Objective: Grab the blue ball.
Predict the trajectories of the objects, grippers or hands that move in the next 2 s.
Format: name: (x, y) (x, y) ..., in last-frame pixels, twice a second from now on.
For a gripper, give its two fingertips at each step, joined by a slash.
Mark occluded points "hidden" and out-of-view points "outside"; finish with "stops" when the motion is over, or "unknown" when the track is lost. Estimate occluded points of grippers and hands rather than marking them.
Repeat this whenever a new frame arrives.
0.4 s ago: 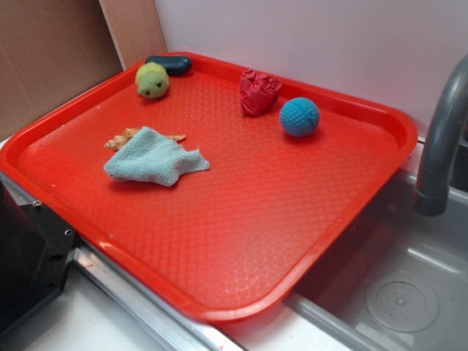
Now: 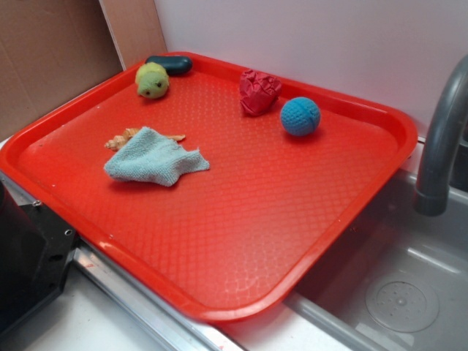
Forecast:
blue ball: (300, 117) (300, 117) (300, 117) (297, 116) (264, 93)
robot's right gripper: outside/(23, 1) (157, 41)/(175, 64) (274, 72)/(289, 99) (290, 121)/(301, 150) (274, 117)/(284, 136)

